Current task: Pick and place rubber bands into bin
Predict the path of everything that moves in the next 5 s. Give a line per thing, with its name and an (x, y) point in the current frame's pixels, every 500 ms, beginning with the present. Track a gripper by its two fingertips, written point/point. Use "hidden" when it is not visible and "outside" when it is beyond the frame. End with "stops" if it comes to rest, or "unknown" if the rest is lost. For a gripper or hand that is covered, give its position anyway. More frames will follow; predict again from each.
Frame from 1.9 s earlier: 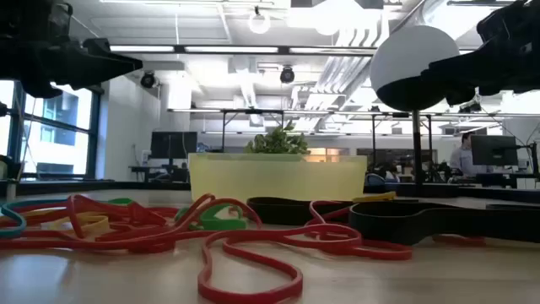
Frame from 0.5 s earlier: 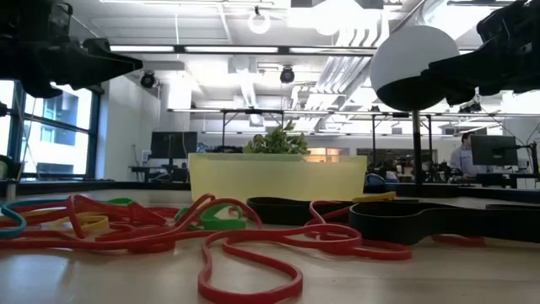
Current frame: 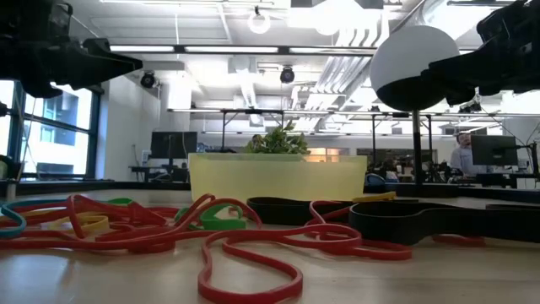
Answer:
small black rubber band: (516, 208) (516, 208) (516, 208) (516, 208) (516, 208) (516, 208) (516, 208) (516, 208) (513, 204) (419, 140) (319, 89)
robot's left gripper: (139, 54)/(131, 57) (139, 48)/(130, 45) (135, 46)/(123, 41) (135, 54)/(123, 50) (135, 76)/(120, 73) (131, 121)/(114, 121) (130, 126)/(113, 126) (130, 125)/(113, 126) (130, 125)/(113, 126) (131, 126)/(115, 126) (135, 118)/(120, 118)
robot's right gripper: (428, 70)/(419, 76) (432, 25)/(423, 40) (425, 21)/(419, 35) (410, 11)/(399, 26) (456, 136)/(442, 144) outside/(527, 167) outside/(537, 209) outside (529, 224)/(527, 223) (426, 103)/(426, 103) (315, 55)/(315, 55)

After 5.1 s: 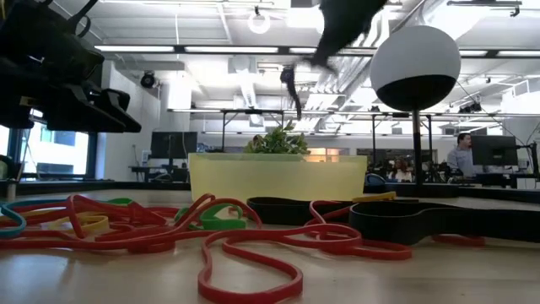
small black rubber band: (305, 83) (314, 126) (295, 149) hidden hidden hidden hidden hidden hidden hidden hidden
robot's left gripper: (135, 118)/(120, 117) (135, 118)/(121, 118) (137, 120)/(124, 120) (137, 120)/(124, 120) (81, 62)/(40, 54) (29, 63)/outside (9, 127)/outside outside outside outside outside
robot's right gripper: (312, 71)/(312, 71) (303, 131)/(303, 131) (284, 145)/(284, 145) (284, 149)/(288, 150) (290, 103)/(290, 105) (344, 108)/(340, 109) (401, 114)/(392, 116) (421, 90)/(410, 93) (420, 88)/(410, 92) (419, 88)/(409, 91) (417, 85)/(408, 88)

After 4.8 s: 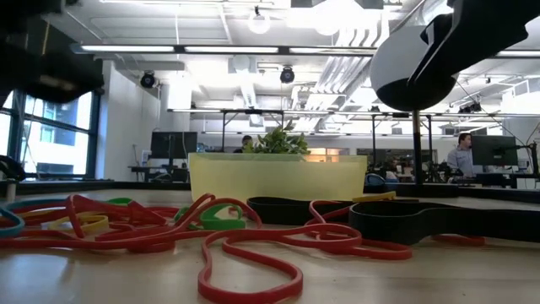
robot's left gripper: outside outside outside outside outside outside (126, 63)/(126, 63) (232, 85)/(232, 85) (240, 143)/(240, 143) (256, 126)/(248, 133) (226, 70)/(212, 72)
robot's right gripper: (417, 86)/(408, 89) (416, 83)/(407, 87) (414, 80)/(405, 85) (415, 79)/(407, 84) (417, 77)/(409, 82) (417, 77)/(409, 82) (417, 77)/(409, 82) (416, 76)/(407, 81) (413, 74)/(405, 79) (421, 123)/(413, 123) (421, 180)/(406, 173)

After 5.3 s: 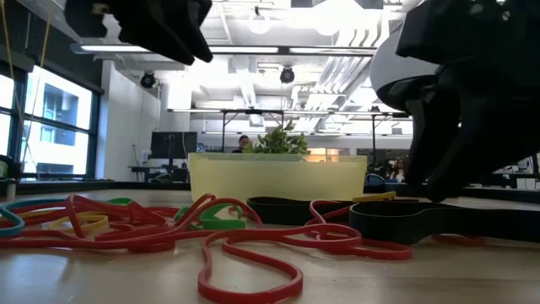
long black rubber band: (331, 211) (337, 211) (349, 185) (368, 125) (373, 77) (315, 121) (302, 171) (305, 191) stops
long red rubber band: (392, 226) (393, 226) (388, 210) (391, 208) (402, 219) stops
yellow rubber band: (374, 198) (377, 196) (370, 174) (359, 186) (351, 220) stops
robot's left gripper: (208, 48)/(192, 50) (193, 53)/(177, 55) (186, 60)/(170, 63) (186, 61)/(171, 64) (187, 61)/(172, 64) (180, 52)/(162, 55) (163, 36)/(141, 39) (168, 32)/(147, 34) (215, 44)/(187, 53) (218, 81)/(182, 97) (244, 147)/(221, 159)
robot's right gripper: (425, 198)/(405, 187) (416, 217)/(406, 212) (405, 182)/(405, 181) (383, 54)/(383, 54) (348, 22)/(348, 23) (306, 86)/(306, 86) (297, 145)/(297, 145) (299, 143)/(300, 142) (345, 114)/(337, 118) (399, 90)/(386, 97) (389, 79)/(380, 86)

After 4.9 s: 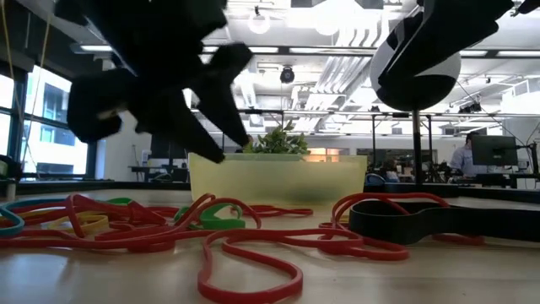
thin red rubber band: (273, 211) (273, 211) (273, 211) (273, 211) (273, 211) (273, 211) (273, 211) (275, 211) (275, 206) (273, 192) (272, 178)
robot's left gripper: (243, 132)/(221, 145) (257, 182)/(234, 193) (248, 194)/(231, 201) (239, 199)/(233, 201) (252, 174)/(243, 177) (274, 174)/(246, 183) (284, 184)/(259, 190) (276, 196)/(255, 201) (253, 201)/(252, 201) (244, 195)/(244, 195) (246, 135)/(246, 135)
robot's right gripper: (389, 80)/(379, 86) (390, 76)/(380, 83) (390, 76)/(380, 83) (390, 76)/(380, 83) (392, 79)/(382, 85) (393, 82)/(383, 87) (395, 84)/(384, 89) (408, 82)/(396, 87) (408, 82)/(396, 87) (412, 86)/(399, 91) (415, 88)/(402, 92)

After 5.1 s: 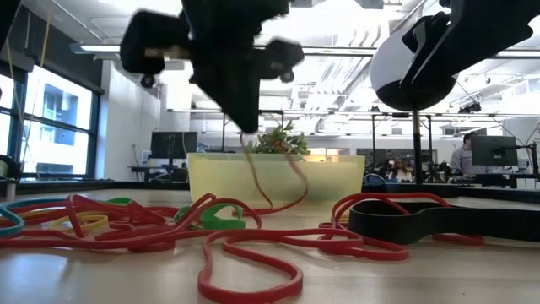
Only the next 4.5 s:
thin red rubber band: (272, 175) (267, 115) (255, 98) (261, 145) hidden hidden hidden hidden hidden hidden
robot's left gripper: (249, 117)/(249, 117) (257, 52)/(257, 52) (256, 46)/(256, 46) (245, 116)/(245, 116) (246, 122)/(242, 124) (242, 102)/(225, 104) (174, 50)/(144, 51) (116, 15)/(81, 14) (110, 7)/(74, 6) (110, 7)/(74, 6)
robot's right gripper: (415, 88)/(402, 92) (414, 88)/(401, 92) (411, 85)/(399, 90) (411, 85)/(398, 90) (411, 88)/(400, 93) (443, 152)/(430, 149) (431, 208)/(422, 201) (428, 228)/(420, 225) (428, 230)/(428, 230) (422, 181)/(422, 181)

